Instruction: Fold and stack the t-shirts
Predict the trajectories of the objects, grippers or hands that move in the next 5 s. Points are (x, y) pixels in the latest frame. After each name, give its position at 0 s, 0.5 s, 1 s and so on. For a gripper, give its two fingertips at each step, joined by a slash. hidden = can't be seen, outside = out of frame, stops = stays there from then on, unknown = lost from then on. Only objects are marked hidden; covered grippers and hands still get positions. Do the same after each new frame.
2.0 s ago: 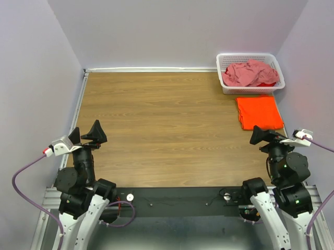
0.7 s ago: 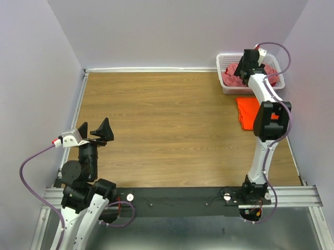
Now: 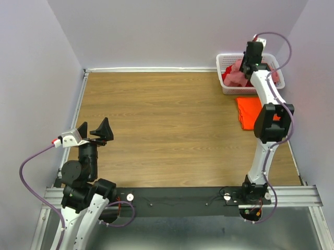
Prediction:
pink t-shirt: (247, 74) (222, 71) (171, 91) (142, 111) (139, 115) (143, 114) (150, 113) (157, 112) (157, 111) (155, 112) (154, 111)
robot's left gripper: (86, 121)/(105, 117) (86, 121)/(105, 117) (88, 120)/(107, 117) (100, 117)/(119, 116) (111, 117)/(127, 115) (117, 120)/(133, 117) (123, 125)/(137, 120) (131, 129)/(144, 123) (143, 132)/(154, 128) (151, 130)/(155, 129) (114, 95)/(114, 95)
robot's right gripper: (246, 68)/(246, 68) (223, 36)/(223, 36) (161, 52)/(161, 52) (127, 101)/(139, 96) (178, 86)/(189, 89) (175, 93)/(184, 99) (184, 98)/(184, 98) (206, 102)/(206, 102) (207, 105)/(207, 105) (207, 107)/(207, 107) (225, 94)/(225, 94)

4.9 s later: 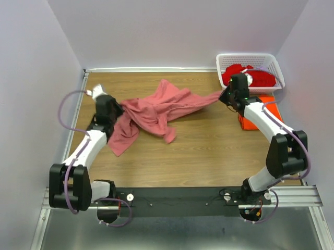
pink t-shirt: (154, 113) (151, 99) (147, 95) (148, 95) (153, 93) (154, 104) (168, 127) (156, 126) stops
robot's left gripper: (121, 105)/(121, 105) (96, 80)/(96, 80) (59, 66)/(59, 66) (46, 59)/(46, 59) (48, 76)/(48, 76) (42, 86)/(42, 86) (98, 91)/(98, 91) (110, 90)/(110, 90) (98, 85)/(106, 80) (109, 98)/(117, 93) (128, 123)/(133, 121)
robot's right gripper: (221, 97)/(221, 97) (236, 83)/(236, 83) (252, 65)/(252, 65) (260, 56)/(260, 56) (267, 56)/(267, 56) (276, 50)/(276, 50) (232, 64)/(232, 64) (215, 84)/(215, 84) (207, 71)/(217, 72) (202, 82)/(213, 84) (196, 117)/(207, 118)

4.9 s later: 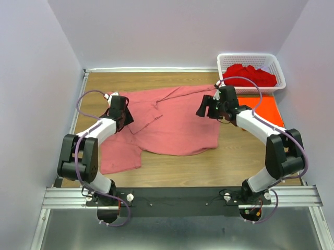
pink t-shirt: (156, 124) (156, 124) (156, 124) (156, 124) (156, 124) (157, 124) (157, 121) (157, 118) stops
robot's left gripper: (125, 121)/(131, 119) (129, 128)/(135, 126) (129, 130)/(134, 129) (132, 130)/(133, 130) (132, 122)/(132, 122) (125, 85)/(125, 85) (119, 63)/(119, 63) (117, 49)/(117, 49) (108, 52)/(118, 50) (102, 73)/(113, 69) (107, 128)/(115, 124)
robot's right gripper: (197, 113)/(208, 115) (195, 125)/(206, 127) (195, 127)/(206, 128) (196, 127)/(206, 129) (196, 128)/(207, 129) (196, 129)/(207, 130) (197, 129)/(208, 131) (200, 126)/(212, 128) (202, 123)/(215, 125) (198, 123)/(210, 124) (194, 129)/(205, 129)

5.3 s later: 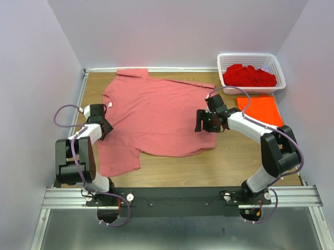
robot's left gripper: (101, 135)/(107, 130) (93, 138)/(101, 131) (128, 116)/(139, 113) (144, 132)/(154, 131) (145, 135)/(155, 134) (143, 122)/(154, 121) (141, 120)/(151, 120) stops
robot's right gripper: (196, 130)/(207, 131) (196, 110)/(207, 111) (197, 89)/(200, 90) (196, 87)/(199, 88) (196, 79)/(202, 80) (200, 89)/(209, 91) (207, 140)/(216, 142) (209, 152)/(214, 153) (208, 143)/(210, 144) (205, 135)/(208, 136) (211, 134)/(217, 136)

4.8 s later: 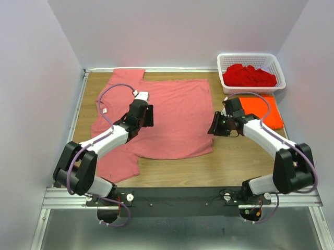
pink t-shirt: (148, 121) (149, 121) (149, 122) (156, 123) (162, 123) (163, 123) (164, 123) (164, 121) stops
robot's left gripper: (141, 118)/(152, 118) (139, 117)/(150, 117) (113, 124)/(123, 120) (107, 130)/(117, 125) (109, 130)/(119, 125) (112, 124)/(120, 120) (116, 119)/(122, 115) (115, 113)/(121, 110) (108, 109)/(116, 105) (106, 138)/(114, 132) (116, 150)/(122, 145)
robot's right gripper: (209, 132)/(214, 134) (213, 141)/(218, 143) (204, 146)/(209, 147) (212, 146)/(218, 147) (221, 135)/(227, 136) (214, 125)/(221, 127) (212, 118)/(219, 120) (211, 110)/(219, 111) (212, 109)/(224, 111) (219, 126)/(232, 129) (219, 126)/(232, 130)

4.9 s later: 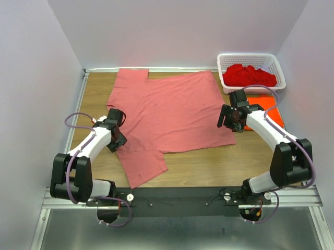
pink t-shirt: (164, 119) (164, 119) (164, 119) (164, 119) (163, 112) stops
robot's left gripper: (116, 149)/(122, 145) (115, 149)/(121, 145) (118, 126)/(123, 122) (115, 122)/(120, 119) (112, 112)/(117, 108) (104, 126)/(111, 121) (110, 144)/(117, 139) (114, 142)/(116, 140) (116, 142)/(116, 142) (115, 144)/(115, 144) (115, 145)/(115, 145)
robot's right gripper: (219, 126)/(232, 130) (218, 130)/(230, 133) (210, 128)/(221, 130) (208, 126)/(220, 128) (207, 119)/(218, 120) (212, 122)/(224, 124) (213, 128)/(226, 131) (216, 135)/(229, 138) (220, 132)/(233, 138) (223, 131)/(233, 137) (225, 133)/(232, 137)

